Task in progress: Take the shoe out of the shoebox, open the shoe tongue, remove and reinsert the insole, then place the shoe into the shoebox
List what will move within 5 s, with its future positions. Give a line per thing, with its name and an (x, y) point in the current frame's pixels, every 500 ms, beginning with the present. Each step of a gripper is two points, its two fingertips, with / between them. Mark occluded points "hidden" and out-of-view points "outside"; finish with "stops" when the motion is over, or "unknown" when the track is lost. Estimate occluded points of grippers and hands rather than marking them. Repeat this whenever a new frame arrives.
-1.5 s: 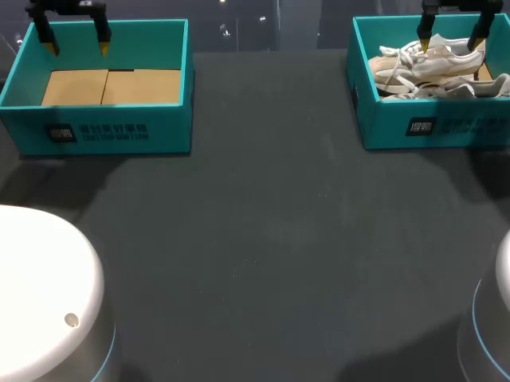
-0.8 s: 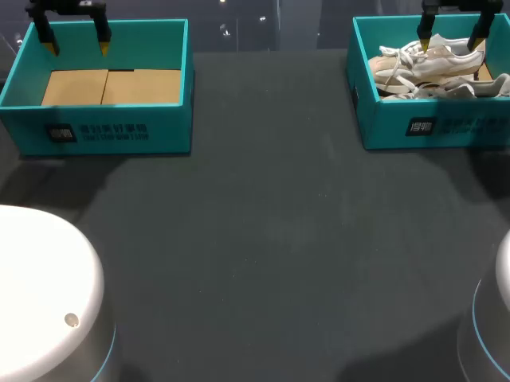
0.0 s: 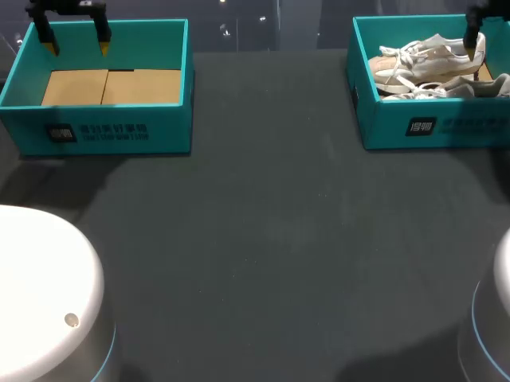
white sneaker: (446, 98) (446, 98) (446, 98) (446, 98) (446, 98) (446, 98) (446, 95) (446, 81) (446, 62) (449, 45) (457, 29)
robot's right gripper: (472, 61)/outside (485, 78)/outside (491, 89)/outside (492, 96)/outside (490, 102)/outside (492, 108)/outside (500, 107)/(506, 107) (508, 93)/outside outside outside outside

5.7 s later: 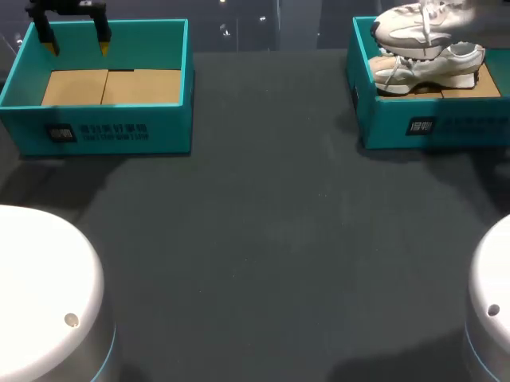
white sneaker: (440, 25) (401, 67) (362, 109) (351, 123) (304, 190) (284, 223) (282, 235) (279, 242) stops
robot's right gripper: outside (485, 55)/(493, 54) (448, 96)/(456, 96) (440, 113)/(448, 113) (384, 178)/(391, 178) (365, 213)/(372, 213) (360, 226)/(366, 226) (356, 233)/(363, 233) (353, 234)/(360, 234) (331, 230)/(366, 228) (321, 208)/(368, 199)

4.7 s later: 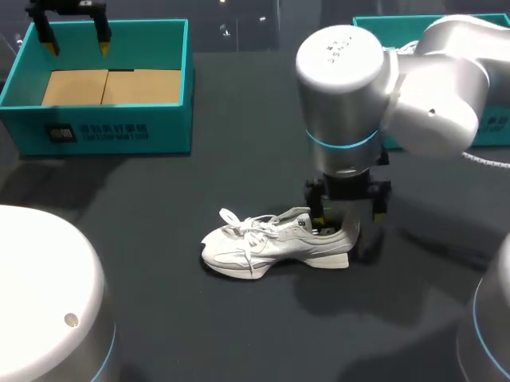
robot's right gripper: (325, 222)/(369, 219) (326, 205)/(371, 192) (356, 202)/(391, 181) (389, 208)/(402, 183) (420, 218)/(421, 189) (422, 225)/(422, 195) (438, 237)/(437, 205) (428, 247)/(427, 212) (416, 252)/(417, 215) (407, 254)/(410, 216) (382, 260)/(387, 221)

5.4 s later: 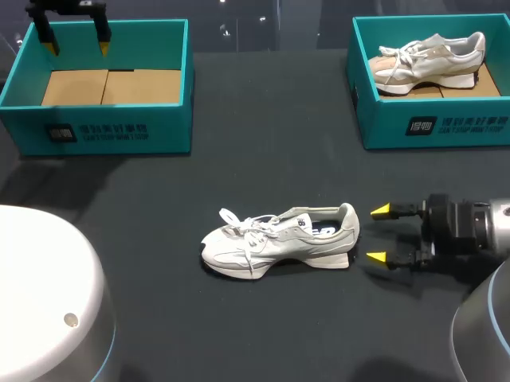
robot's left gripper: (61, 54)/(103, 53) (61, 54)/(103, 54) (61, 54)/(103, 54) (61, 54)/(103, 54) (61, 54)/(103, 54) (61, 54)/(103, 54) (61, 54)/(103, 54) (68, 55)/(111, 53) (110, 77)/(156, 75) (161, 120)/(208, 123) (184, 134)/(232, 138)
robot's right gripper: (368, 258)/(371, 221) (353, 256)/(354, 221) (343, 258)/(343, 223) (332, 260)/(331, 225) (326, 260)/(325, 226) stops

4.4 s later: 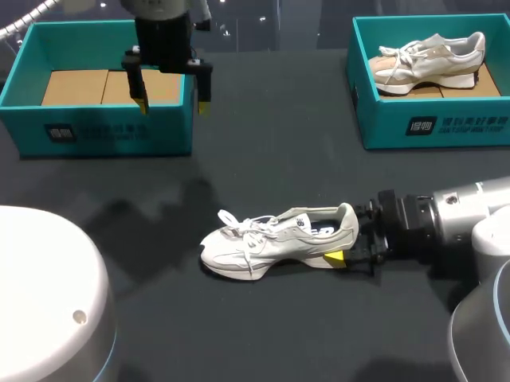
robot's left gripper: (152, 111)/(199, 113) (183, 135)/(231, 139) (191, 141)/(239, 143) (228, 187)/(278, 189) (257, 211)/(304, 212) (275, 216)/(319, 219) (274, 220)/(315, 226) (270, 222)/(299, 229) (272, 220)/(289, 224) (257, 217)/(259, 217) (226, 227)/(227, 227)

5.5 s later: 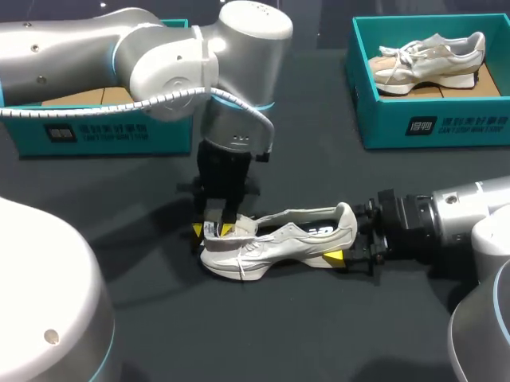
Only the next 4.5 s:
robot's left gripper: (199, 234)/(217, 234) (198, 225)/(224, 226) (233, 177)/(261, 183) (268, 177)/(268, 178) (285, 190)/(285, 190) (284, 192)/(284, 192) (299, 213)/(299, 213) (311, 228)/(311, 228) (294, 238)/(294, 238) (285, 241)/(285, 249)

